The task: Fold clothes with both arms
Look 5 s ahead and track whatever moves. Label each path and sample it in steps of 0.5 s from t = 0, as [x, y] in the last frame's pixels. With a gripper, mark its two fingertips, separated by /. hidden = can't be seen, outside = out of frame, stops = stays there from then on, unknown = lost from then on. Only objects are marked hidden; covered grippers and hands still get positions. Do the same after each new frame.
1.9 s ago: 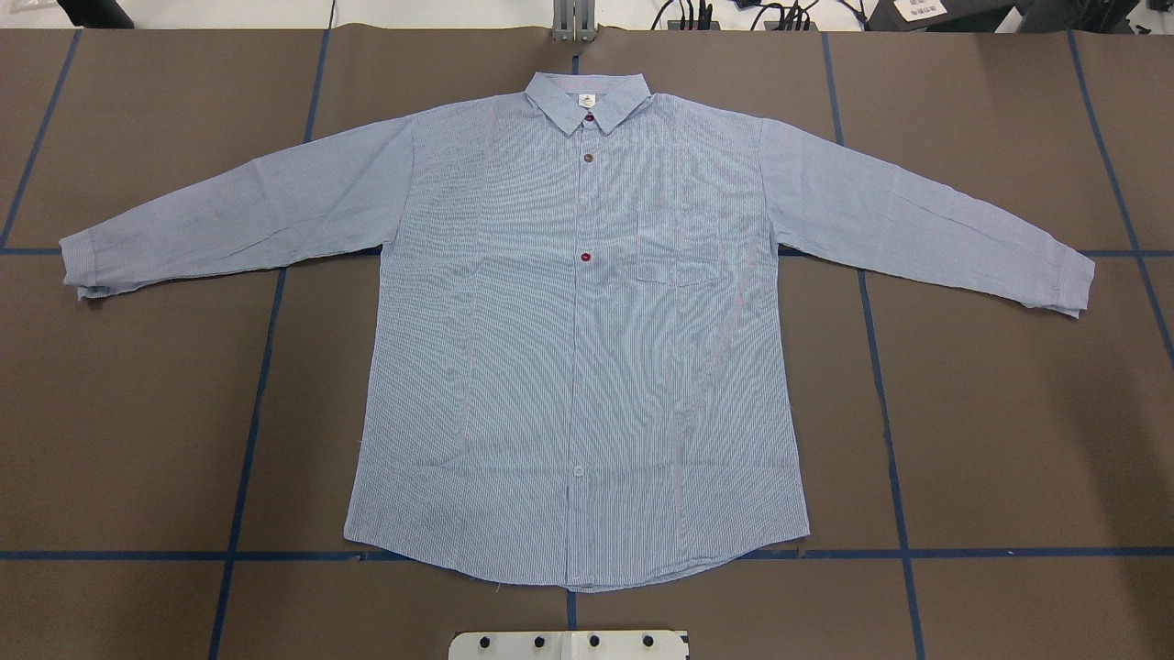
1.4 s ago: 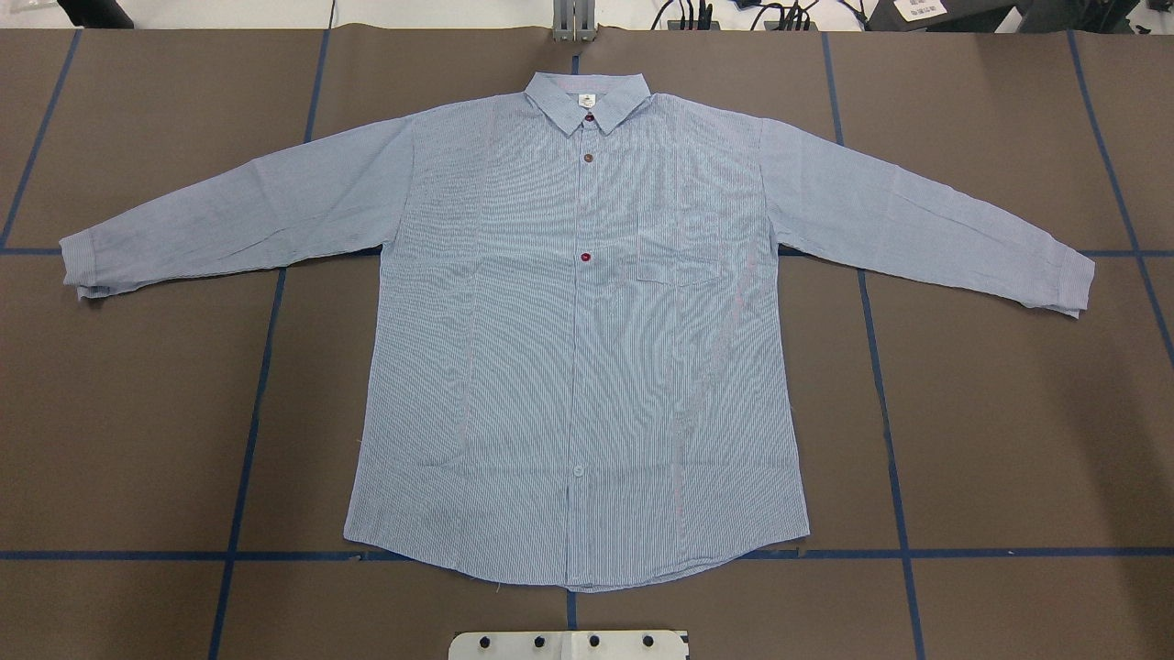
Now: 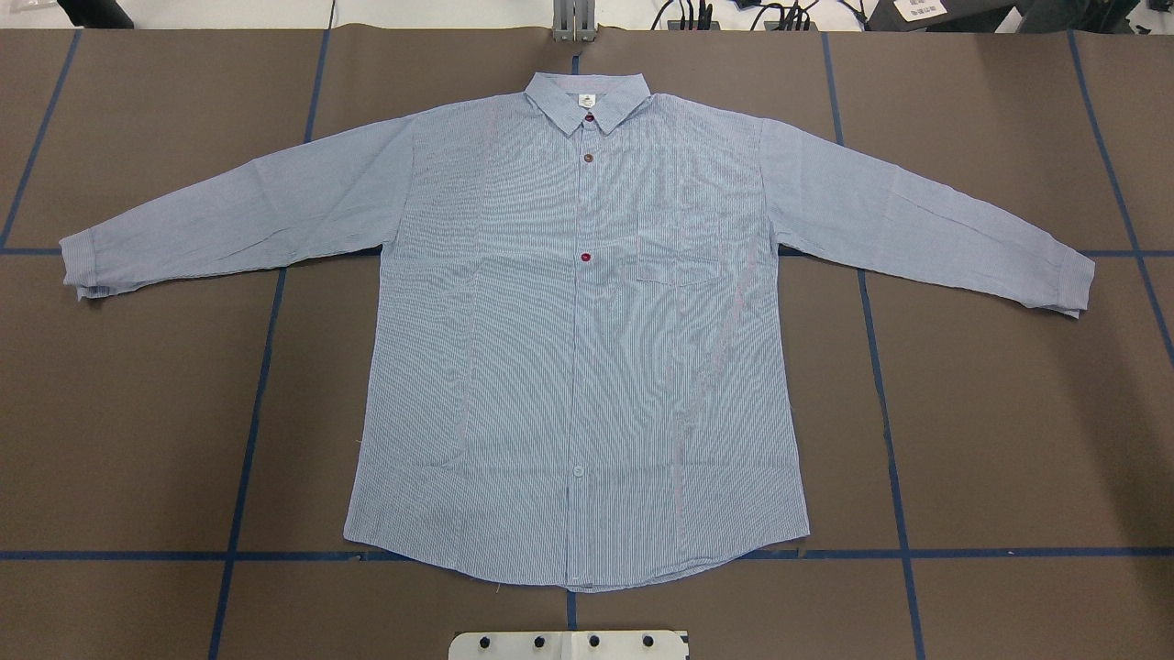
robot's right gripper: outside outside [1109, 253]/[1168, 249] [1082, 238]/[1126, 234] [1070, 244]/[1107, 240] [1061, 256]/[1097, 252] [1066, 265]/[1102, 261] [1067, 267]/[1093, 264] [1071, 261]/[1073, 261] [1010, 200]/[1011, 200] [805, 124]/[807, 124]

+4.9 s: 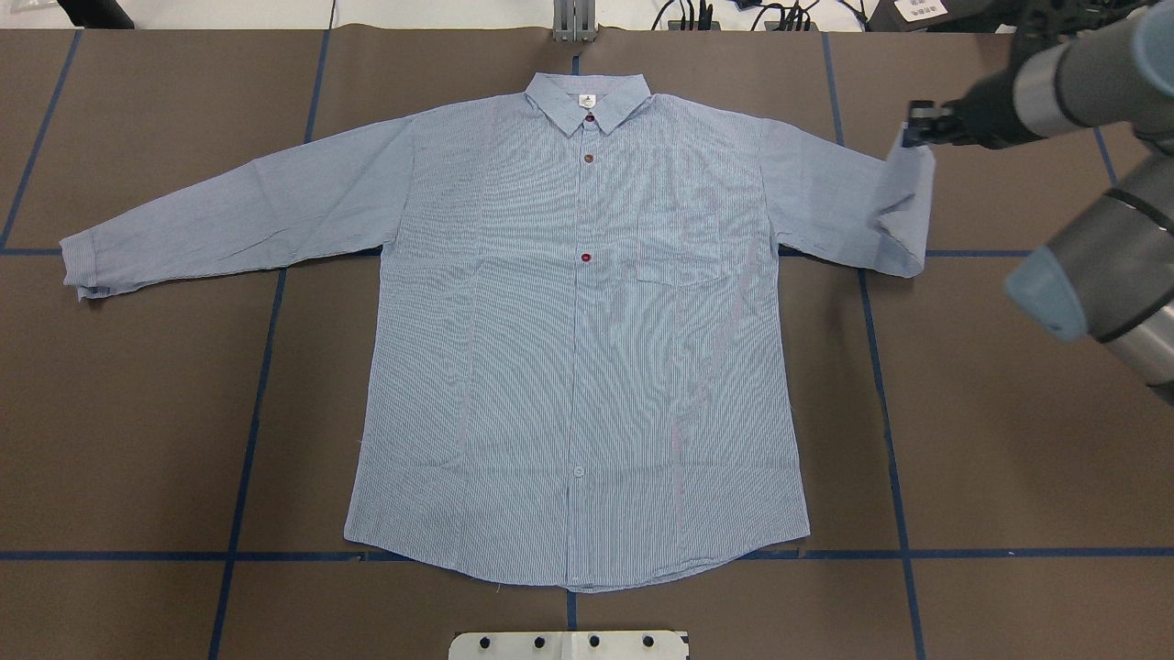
robot's left gripper: outside outside outside outside outside outside outside outside/[19, 236] [60, 260]/[106, 254] [67, 277]/[106, 271] [62, 280]/[102, 276]
robot's right gripper: [836, 128]/[837, 129] [626, 85]/[627, 86] [535, 106]/[536, 107] [482, 148]/[484, 148] [412, 129]/[460, 148] [453, 88]/[528, 109] [672, 86]/[756, 92] [923, 124]/[1008, 114] [1036, 147]/[1117, 137] stops

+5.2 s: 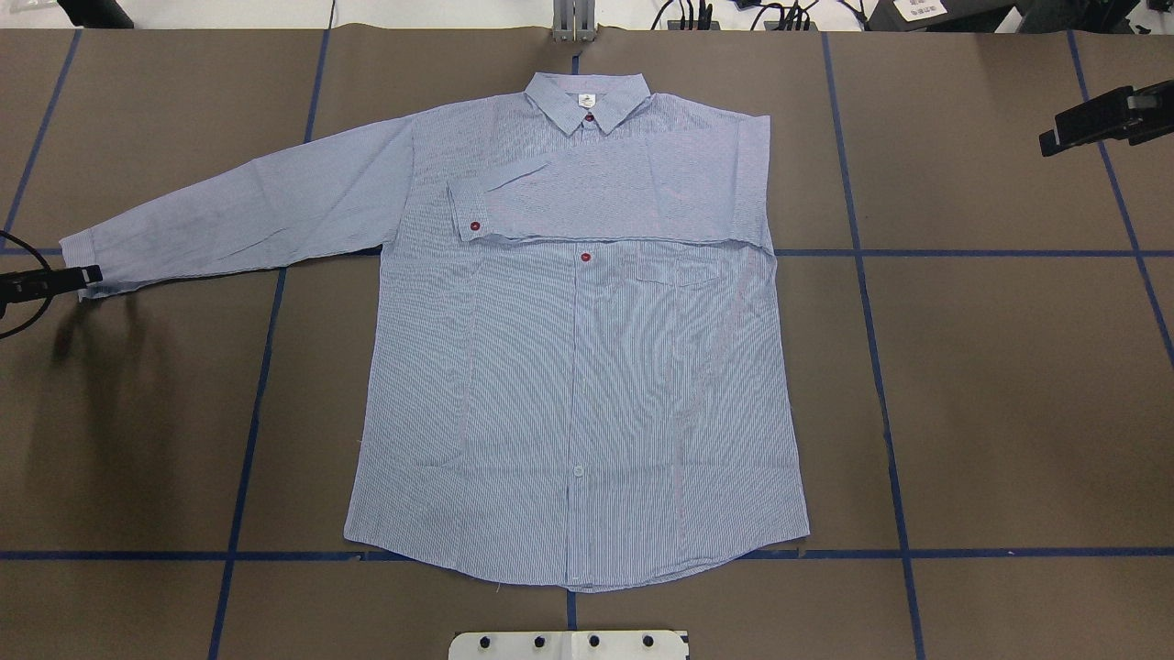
light blue striped shirt: [543, 326] [543, 326] [547, 326] [554, 326] [561, 329] [569, 332] [576, 335] stops
robot's left gripper: [66, 278]/[102, 275] [85, 273]/[94, 272] [119, 259]/[120, 259] [227, 184]/[228, 184] [410, 166]/[411, 166] [544, 178]/[545, 178] [604, 175]/[604, 175] [637, 208]/[637, 207] [676, 237]/[678, 237] [682, 244]/[735, 238] [638, 248]/[710, 247]
robot's right gripper: [1044, 147]/[1124, 136] [1044, 147]/[1124, 136] [1043, 146]/[1123, 136] [1043, 146]/[1124, 137] [1044, 147]/[1124, 138] [1044, 148]/[1124, 139] [1044, 148]/[1124, 139] [1044, 148]/[1124, 140] [1044, 149]/[1125, 140] [1042, 148]/[1122, 141] [933, 174]/[1010, 180]

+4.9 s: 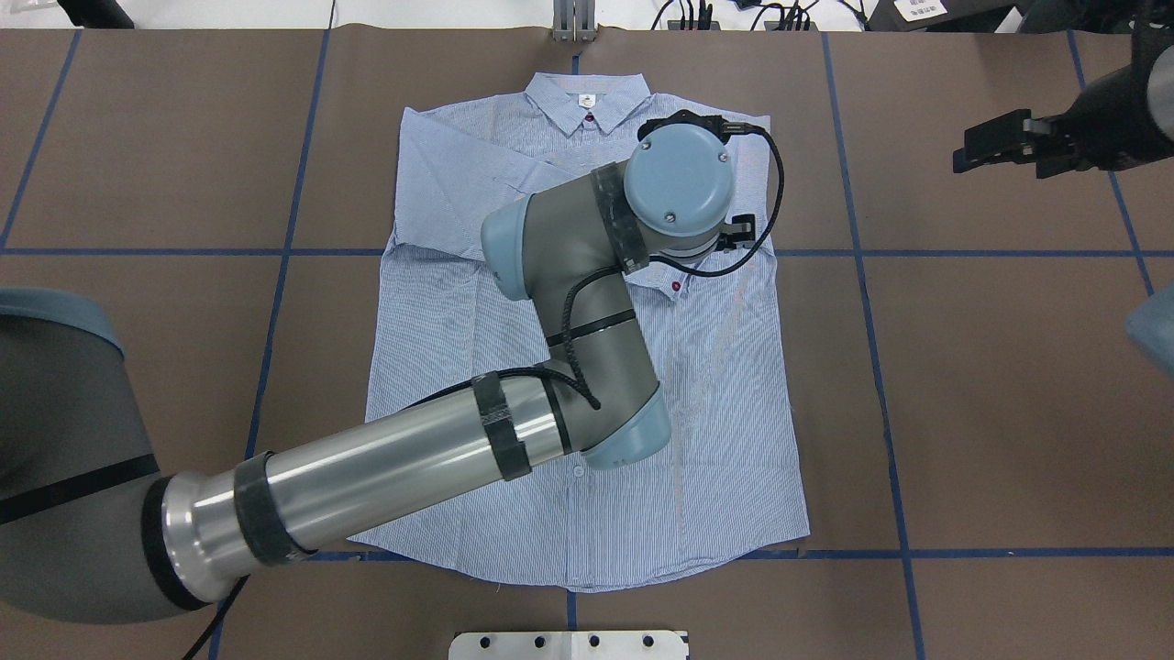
robot's left gripper: [648, 246]/[720, 244] [515, 269]/[588, 279] [336, 328]/[410, 343] [277, 428]/[346, 435] [282, 476]/[348, 477] [335, 491]/[380, 492] [348, 507]/[384, 509] [347, 511]/[382, 513] [348, 517]/[383, 519] stops
robot's right gripper: [952, 167]/[1029, 171] [799, 272]/[875, 284] [736, 425]/[816, 439] [732, 479]/[810, 491] [788, 491]/[861, 494] [796, 487]/[869, 490] stops

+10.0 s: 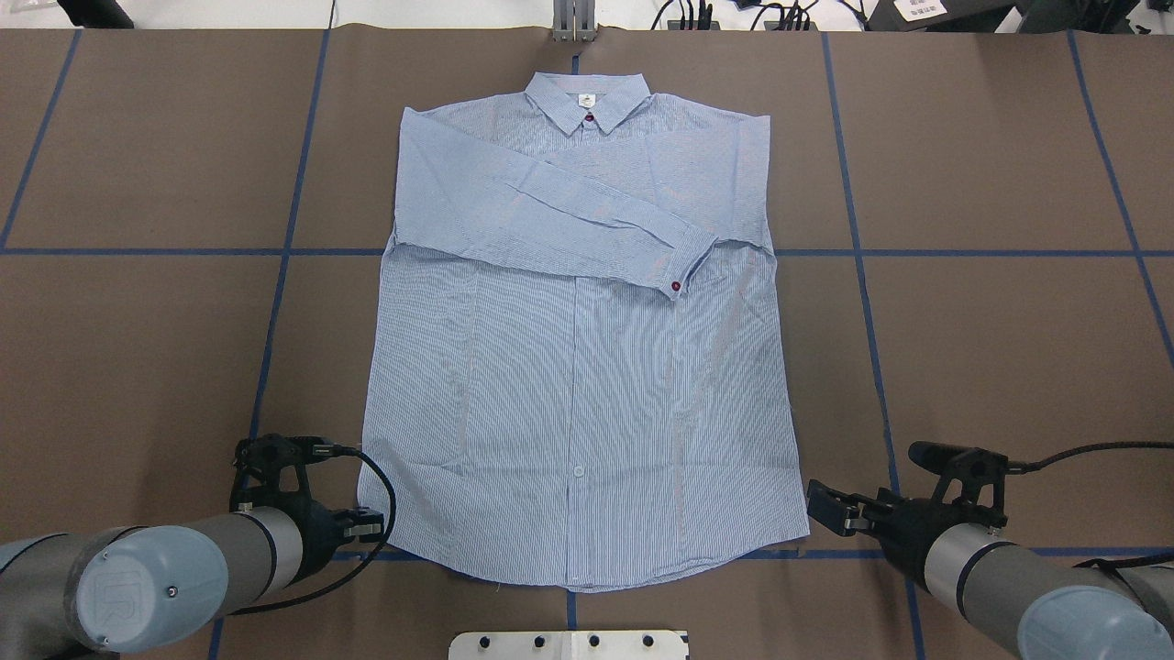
light blue striped shirt: [580, 339] [580, 339] [580, 339] [580, 339] [580, 340] [578, 345] [565, 423] [561, 410] [563, 360] [564, 339] [565, 319]
robot's left gripper: [366, 515]/[367, 515] [367, 508]/[367, 508] [367, 505]/[368, 505] [366, 505]/[367, 505] [367, 505]/[368, 505] [357, 508]/[358, 508] [267, 550]/[268, 550] [286, 438]/[287, 438] [331, 295]/[332, 295] [332, 233]/[333, 233] [367, 216]/[368, 216]
robot's right gripper: [811, 487]/[875, 494] [805, 504]/[848, 516] [791, 511]/[823, 520] [792, 517]/[813, 523] [795, 528]/[797, 529] [787, 520]/[789, 520] [843, 536]/[845, 536] [838, 454]/[840, 455] [810, 349]/[811, 350] [777, 268]/[778, 269] [757, 244]/[759, 244]

